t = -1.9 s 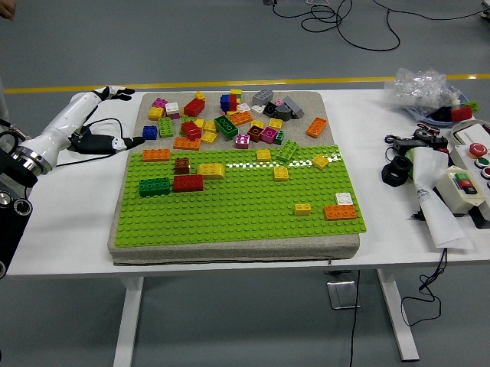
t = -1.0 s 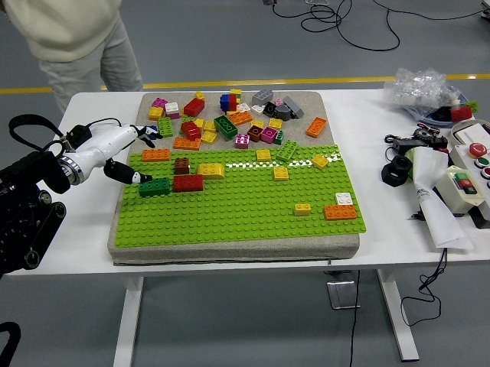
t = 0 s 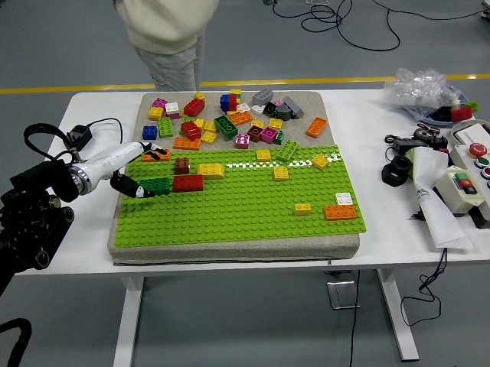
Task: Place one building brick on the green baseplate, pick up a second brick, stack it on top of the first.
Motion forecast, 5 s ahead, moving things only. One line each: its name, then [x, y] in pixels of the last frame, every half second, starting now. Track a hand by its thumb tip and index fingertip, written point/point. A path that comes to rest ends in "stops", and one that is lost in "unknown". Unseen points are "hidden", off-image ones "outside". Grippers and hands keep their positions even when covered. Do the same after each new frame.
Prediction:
dark green 2x4 brick: [155, 187] [155, 187] [155, 187] [155, 187] [156, 185] [154, 175] [159, 175] [171, 190] [179, 206] [181, 213] [180, 213]
left hand (white and black robot hand): [154, 194]/[160, 159] [154, 201]/[156, 167] [153, 203]/[155, 172] [151, 197]/[151, 176] [153, 193]/[151, 176] [151, 183]/[149, 167] [156, 183]/[154, 166] [167, 198]/[166, 181] [176, 215]/[175, 196] [177, 222]/[177, 203] [177, 222]/[176, 203]

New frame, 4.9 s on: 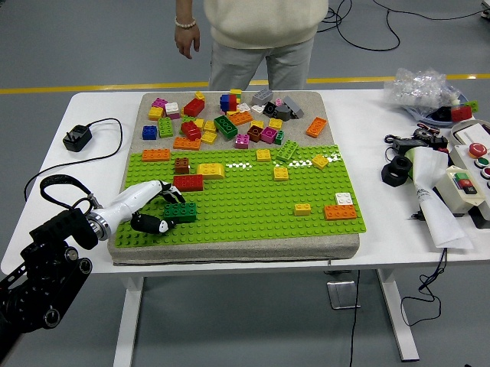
blue and red brick stack: [228, 102] [229, 102] [236, 124] [245, 149] [247, 157] stops
dark green 2x4 brick: [226, 127] [226, 127] [226, 127] [226, 127] [226, 127] [238, 122] [274, 137] [295, 170] [297, 177] stops
yellow and green brick stack: [235, 97] [235, 97] [235, 97] hidden hidden [235, 97] [235, 97] [235, 97] [235, 97] [235, 97] [232, 85]
left hand (white and black robot hand): [177, 222]/[176, 203] [177, 222]/[177, 203] [178, 223]/[178, 204] [178, 223]/[179, 202] [180, 222]/[180, 199] [182, 224]/[184, 195] [189, 232]/[188, 201] [192, 235]/[184, 212] stops
hand (human hand with bracelet) on the right: [197, 50]/[191, 59] [216, 85]/[216, 94] [234, 118]/[234, 129] [245, 124]/[247, 134] [237, 115]/[241, 121] [234, 109]/[236, 114] [269, 124]/[261, 134] [300, 141]/[290, 158] [264, 113]/[263, 126] [232, 95]/[235, 104] [224, 85]/[239, 80]

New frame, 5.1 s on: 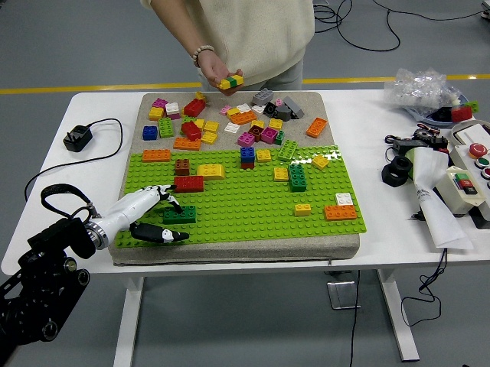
yellow and green brick stack: [231, 82] [242, 87] [260, 142] [264, 172] [257, 177] stops
left hand (white and black robot hand): [189, 236]/[181, 213] [194, 225]/[185, 203] [195, 203]/[187, 175] [183, 189]/[180, 159] [180, 187]/[176, 165] [183, 190]/[180, 172] [185, 190]/[183, 171] [186, 190]/[185, 171] [188, 194]/[186, 174] [186, 192]/[185, 175] [185, 192]/[183, 177]
hand (human hand with bracelet) on the right: [223, 83]/[240, 73] [237, 83]/[236, 93] [256, 127]/[256, 142] [264, 161]/[253, 179] [204, 145]/[191, 164] [221, 138]/[211, 148] [240, 143]/[226, 161] [239, 133]/[230, 156] [237, 92]/[236, 106] [238, 84]/[238, 100] [239, 80]/[239, 96]

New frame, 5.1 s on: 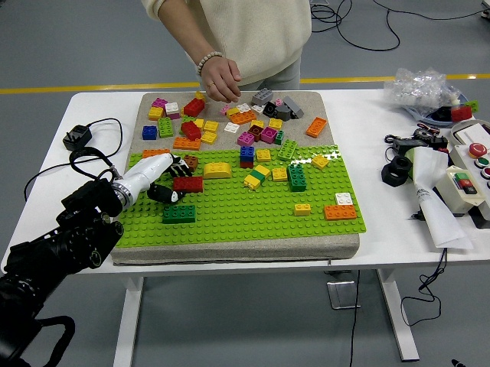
red 2x4 brick: [188, 184] [188, 180] [185, 172] [180, 167] [179, 167] [178, 171] [178, 176] [177, 176] [175, 179] [175, 183] [175, 191]
red curved brick: [191, 130] [191, 130] [191, 130] [191, 130] [191, 130] [192, 129] [194, 125] [202, 119] [218, 109] [216, 109] [219, 122]
left hand (white and black robot hand): [185, 193]/[182, 177] [185, 187]/[180, 173] [182, 180]/[173, 167] [178, 175]/[167, 163] [176, 176]/[166, 163] [175, 179]/[165, 167] [175, 183]/[165, 171] [174, 184]/[164, 172] [173, 187]/[162, 174] [171, 191]/[161, 179] [171, 200]/[161, 186]
hand (human hand with bracelet) on the right: [239, 80]/[240, 96] [240, 81]/[240, 96] [243, 83]/[242, 96] [238, 87]/[235, 100] [209, 108]/[199, 116] [198, 116]/[183, 128] [196, 116]/[187, 130] [200, 109]/[197, 126] [215, 100]/[213, 117] [221, 99]/[209, 115] [219, 111]/[214, 128]

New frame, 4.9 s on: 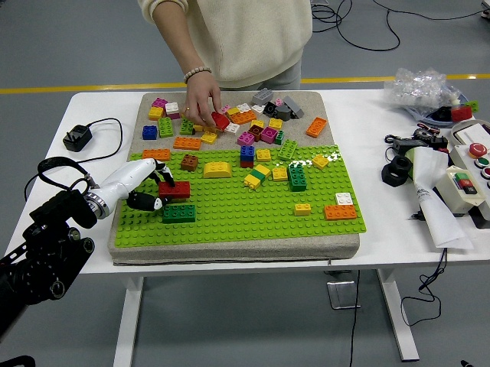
red curved brick: [219, 121] [218, 128] [220, 128] [223, 113] [218, 110] [215, 109] [216, 110] [217, 109] [217, 108] [217, 107] [214, 107]
left hand (white and black robot hand): [171, 199]/[161, 185] [171, 203]/[162, 189] [172, 203]/[162, 189] [175, 203]/[166, 188] stops
hand (human hand with bracelet) on the right: [219, 110]/[214, 126] [220, 117]/[214, 134] [220, 117]/[215, 134] [220, 104]/[217, 120] [217, 102]/[212, 116] [215, 101]/[209, 114] [216, 102]/[209, 115] [218, 101]/[210, 114] [218, 100]/[210, 113] stops

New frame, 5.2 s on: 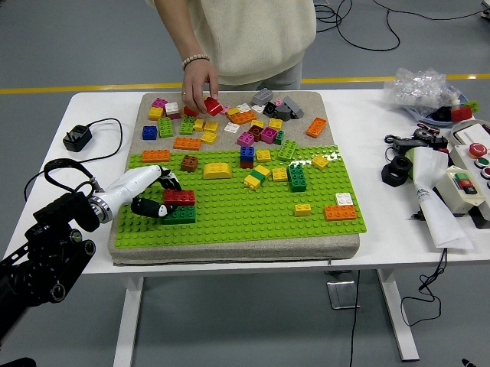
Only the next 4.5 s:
red curved brick: [212, 106] [211, 106] [211, 106] [211, 106] [205, 113] [171, 138] [168, 161] [167, 164] [166, 167] [166, 169]
left hand (white and black robot hand): [175, 206]/[169, 190] [177, 206]/[174, 190] [177, 207]/[171, 182] [177, 205]/[171, 176] [180, 201]/[179, 177] [187, 209]/[185, 189] [190, 211]/[185, 194] stops
hand (human hand with bracelet) on the right: [215, 98]/[205, 112] [215, 98]/[204, 112] [214, 98]/[204, 112] [214, 98]/[204, 111] [210, 106]/[198, 116] [174, 129]/[166, 139] [172, 149]/[163, 159] [179, 146]/[166, 157] [174, 62]/[162, 69] outside

